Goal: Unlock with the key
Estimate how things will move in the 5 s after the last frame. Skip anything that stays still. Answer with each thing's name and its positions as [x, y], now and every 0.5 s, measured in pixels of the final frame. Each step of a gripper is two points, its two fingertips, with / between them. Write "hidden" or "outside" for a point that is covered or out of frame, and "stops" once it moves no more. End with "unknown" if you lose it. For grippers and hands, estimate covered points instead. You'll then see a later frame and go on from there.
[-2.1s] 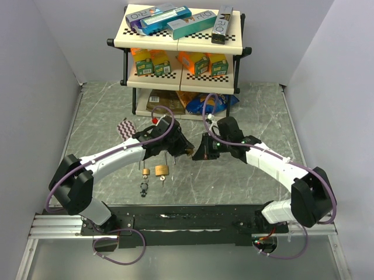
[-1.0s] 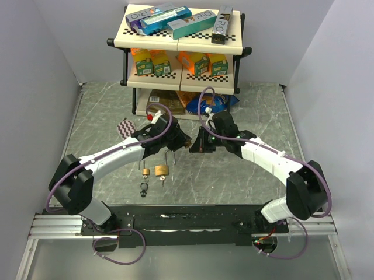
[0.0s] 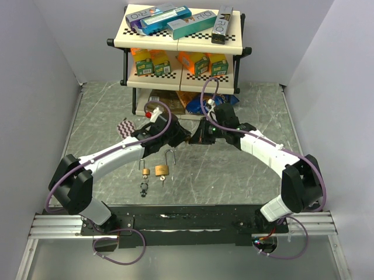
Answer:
small brass padlock: [185, 137] [184, 132] [184, 129] [182, 127] [186, 130] [189, 141] [189, 152] [188, 153] [187, 154] [188, 155] [188, 159]
small silver key: [189, 142] [188, 137] [188, 134] [186, 133] [190, 137] [191, 148] [189, 161] [187, 162] [185, 163] [187, 165] [186, 169]
robot's left gripper: [186, 139]/[190, 134] [183, 132]/[187, 128] [183, 129]/[186, 125] [181, 128]/[184, 124] [183, 129]/[187, 125] [186, 142]/[191, 140] [187, 152]/[190, 152] [186, 152]/[190, 152] [185, 154]/[188, 154] [187, 156]/[190, 156] [187, 159]/[190, 159]
robot's right gripper: [190, 141]/[190, 141] [188, 135]/[188, 135] [187, 132]/[187, 132] [185, 131]/[185, 131] [190, 131]/[193, 133] [200, 133]/[206, 133] [189, 134]/[195, 130] [188, 145]/[194, 141] [189, 142]/[195, 139] [186, 144]/[191, 141] [188, 137]/[192, 134]

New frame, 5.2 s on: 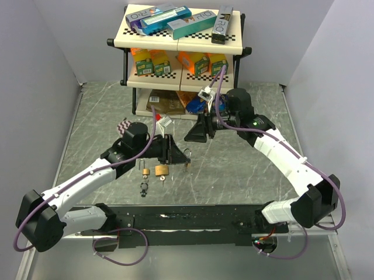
small brass padlock: [188, 160] [187, 160] [187, 160] [189, 157] [191, 164] [191, 172] [188, 173] [186, 172] stops
small silver key: [186, 170] [185, 170] [185, 170] [187, 166] [190, 172] [191, 180] [188, 181] [185, 179] stops
robot's left gripper: [187, 160]/[189, 160] [186, 159]/[189, 160] [186, 158]/[189, 159] [179, 153]/[190, 153] [178, 154]/[190, 154] [175, 157]/[186, 156] [170, 154]/[182, 153] [164, 154]/[177, 153] [159, 151]/[173, 149] [151, 145]/[166, 139] [137, 128]/[153, 123]
robot's right gripper: [185, 138]/[188, 133] [185, 149]/[187, 146] [184, 151]/[184, 150] [185, 150]/[185, 150] [190, 156]/[190, 156] [189, 168]/[189, 168] [182, 166]/[182, 166] [181, 165]/[181, 165] [177, 163]/[182, 161] [186, 150]/[193, 147] [203, 144]/[212, 139]

